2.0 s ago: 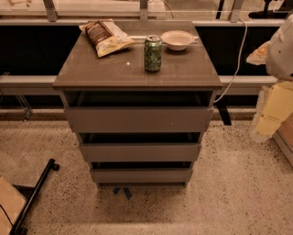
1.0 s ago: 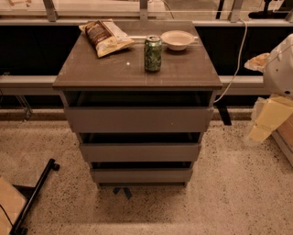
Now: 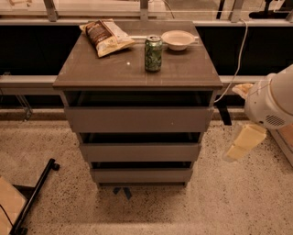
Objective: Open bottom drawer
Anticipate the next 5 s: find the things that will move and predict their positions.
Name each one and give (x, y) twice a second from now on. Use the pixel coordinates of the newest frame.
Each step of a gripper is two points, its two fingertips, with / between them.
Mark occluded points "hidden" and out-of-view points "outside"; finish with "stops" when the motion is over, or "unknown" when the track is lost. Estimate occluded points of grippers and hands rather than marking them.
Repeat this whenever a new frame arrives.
robot gripper with yellow fingers: (233, 89)/(226, 159) (216, 103)/(209, 163) (212, 108)/(203, 165) (205, 121)/(190, 173) (196, 133)/(179, 180) (193, 140)/(175, 185) (189, 150)/(171, 191) (192, 159)/(173, 196) (191, 163)/(172, 198) (189, 166)/(170, 197) (188, 167)/(168, 193)

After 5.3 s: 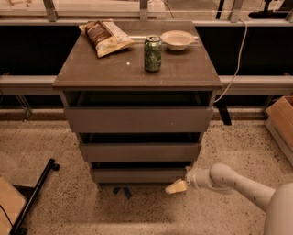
grey drawer: (141, 173) (141, 173) (141, 173) (141, 173) (141, 173) (141, 173) (141, 175) (141, 176) (140, 179) stops
robot gripper with yellow fingers: (186, 168)/(166, 191) (186, 168)/(166, 191) (182, 167)/(163, 188) (177, 164)/(159, 185) (174, 163)/(156, 181) (169, 164)/(155, 176) (162, 169)/(157, 174) (161, 171)/(159, 176) (161, 176)/(158, 179) stops

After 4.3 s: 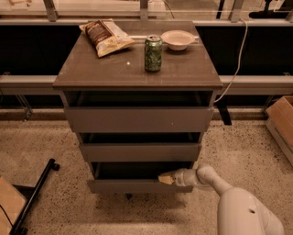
grey drawer: (141, 178) (141, 178) (141, 179) (141, 179) (141, 179) (141, 179) (141, 180) (141, 182) (141, 184) (141, 186) (141, 188)
robot gripper with yellow fingers: (161, 174)/(159, 178) (162, 175)/(159, 178) (162, 175)/(159, 178) (162, 175)/(159, 178) (162, 175)/(159, 178) (170, 174)/(157, 186) (175, 176)/(157, 191) (177, 180)/(158, 193) (176, 183)/(159, 195) (176, 186)/(160, 197) (173, 190)/(162, 200)

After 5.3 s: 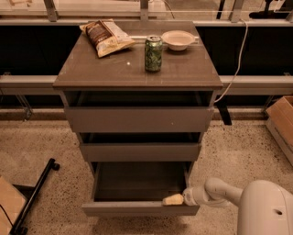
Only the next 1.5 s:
robot gripper with yellow fingers: (169, 193)/(163, 202) (168, 194)/(162, 203) (167, 196)/(162, 205) (164, 200)/(163, 206)

